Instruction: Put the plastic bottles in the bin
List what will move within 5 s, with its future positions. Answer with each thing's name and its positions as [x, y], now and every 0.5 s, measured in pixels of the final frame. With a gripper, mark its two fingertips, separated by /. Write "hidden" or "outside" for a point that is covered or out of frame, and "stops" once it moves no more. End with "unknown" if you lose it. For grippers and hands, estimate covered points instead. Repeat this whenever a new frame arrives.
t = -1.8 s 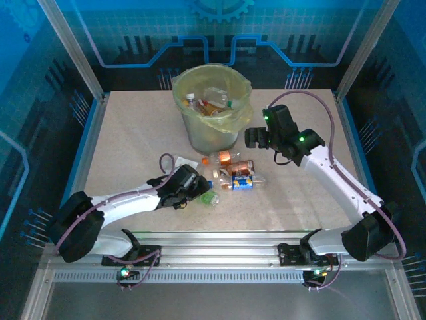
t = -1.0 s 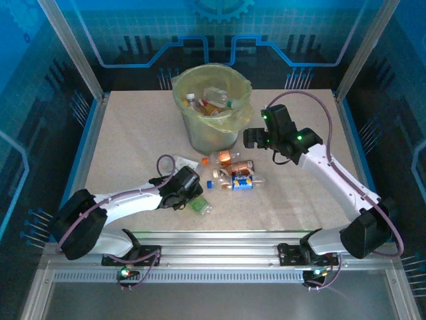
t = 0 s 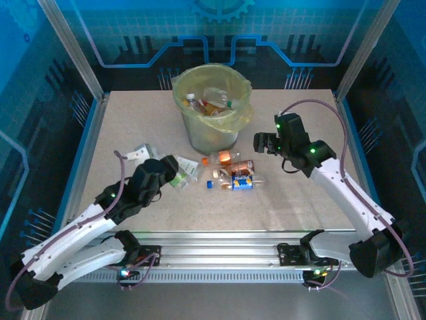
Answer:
green-label bottle: [168, 169] [173, 107] [198, 86] [207, 92] [208, 104] [209, 108] stops
robot's left gripper: [159, 165]/[171, 159] [160, 101]/[175, 98] [188, 62]/[203, 60] [201, 84]/[214, 83] [198, 95]/[215, 93] [195, 95]/[218, 93] [173, 92]/[198, 88] [156, 147]/[177, 136] [160, 174]/[177, 157] [167, 177]/[178, 157] [171, 175]/[182, 155]
robot's right gripper: [260, 139]/[286, 140] [269, 138]/[295, 141] [269, 139]/[295, 143] [271, 140]/[297, 144] [271, 141]/[297, 144] [271, 142]/[297, 146] [271, 143]/[296, 146] [269, 144]/[295, 147] stops

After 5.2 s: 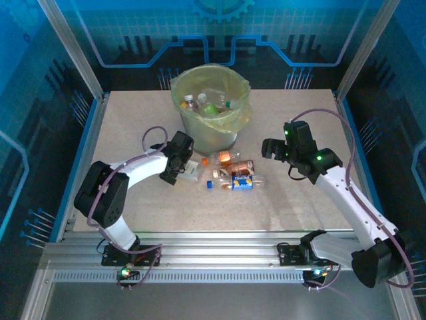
clear square bottle with white label: [184, 168] [184, 168] [181, 169] [167, 168] [152, 146] [164, 106] [197, 76] [209, 88] [211, 94] [213, 97] [215, 97]
robot's left gripper: [172, 176]/[183, 157] [173, 176]/[184, 157] [173, 174]/[183, 158] [154, 176]/[164, 160] [132, 149]/[147, 135] [142, 100]/[158, 87] [186, 72]/[201, 60] [199, 84]/[215, 75] [197, 92]/[218, 81] [195, 90]/[217, 79] [200, 95]/[214, 89]

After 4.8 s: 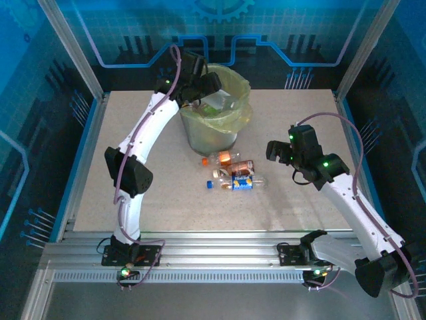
blue-label bottle with blue cap: [237, 183] [237, 183] [237, 183] [237, 183] [237, 183] [237, 183] [237, 183] [237, 183] [237, 189] [235, 185] [227, 163]
robot's left gripper: [199, 92]/[215, 84] [199, 96]/[215, 89] [183, 83]/[206, 72] [162, 112]/[185, 104] [155, 139]/[177, 132] [171, 174]/[192, 170] [159, 176]/[179, 168] [153, 181]/[173, 171] [151, 182]/[171, 172] [149, 182]/[169, 171] [147, 182]/[168, 171]
robot's right gripper: [273, 148]/[299, 152] [273, 149]/[299, 153] [264, 157]/[289, 161] [249, 177]/[273, 185] [248, 180]/[270, 190] [229, 177]/[252, 170] [226, 193]/[238, 174] [225, 194]/[234, 174] [226, 199]/[233, 181] [225, 203]/[230, 190] [214, 191]/[219, 179]

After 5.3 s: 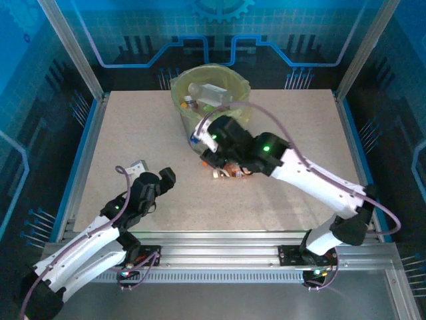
blue-label bottle with blue cap: [223, 150] [225, 96] [218, 87] [210, 89] [201, 91] [193, 93] [191, 95] [191, 94] [194, 92] stops
robot's left gripper: [148, 182]/[168, 171] [152, 177]/[173, 168] stops
robot's right gripper: [206, 153]/[216, 140] [216, 86]/[230, 78] [186, 72]/[198, 65] [183, 77]/[195, 73] [187, 85]/[201, 81] [180, 94]/[200, 86] [180, 95]/[199, 87] [181, 99]/[197, 90] [186, 97]/[198, 91] [194, 93]/[205, 87] [194, 98]/[206, 89]

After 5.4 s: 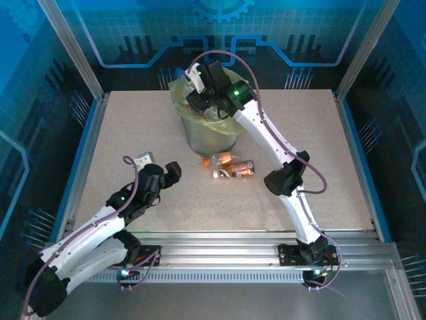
brown coffee bottle: [235, 169] [235, 171] [236, 172] [236, 172] [236, 172] [235, 173] [233, 177] [231, 181] [229, 185] [229, 171] [239, 121]
robot's left gripper: [153, 175]/[174, 165] [153, 173]/[174, 163] [154, 161]/[175, 150] [161, 161]/[181, 151] [163, 168]/[182, 158] [162, 171]/[181, 160] stops
robot's right gripper: [193, 100]/[205, 91] [190, 109]/[206, 94] [190, 100]/[211, 82] [225, 132]/[247, 115] [237, 176]/[256, 161] [232, 176]/[249, 162] [231, 178]/[246, 165] [230, 193]/[243, 180] [230, 194]/[238, 185] [230, 189]/[238, 179] [237, 139]/[250, 130]

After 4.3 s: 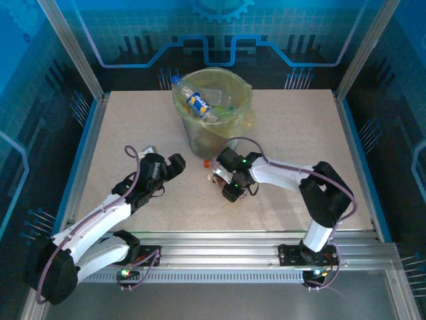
brown coffee bottle: [228, 187] [230, 149] [240, 93] [232, 74] [229, 85] [231, 98] [231, 98] [232, 99] [231, 100] stops
robot's right gripper: [230, 196]/[238, 187] [232, 163]/[243, 153] [239, 101]/[254, 97] [225, 87]/[239, 86] [223, 91]/[237, 91] [221, 93]/[243, 93] [218, 86]/[242, 83] [222, 89]/[239, 87] [221, 95]/[237, 94] [219, 93]/[237, 91] [228, 128]/[250, 115]

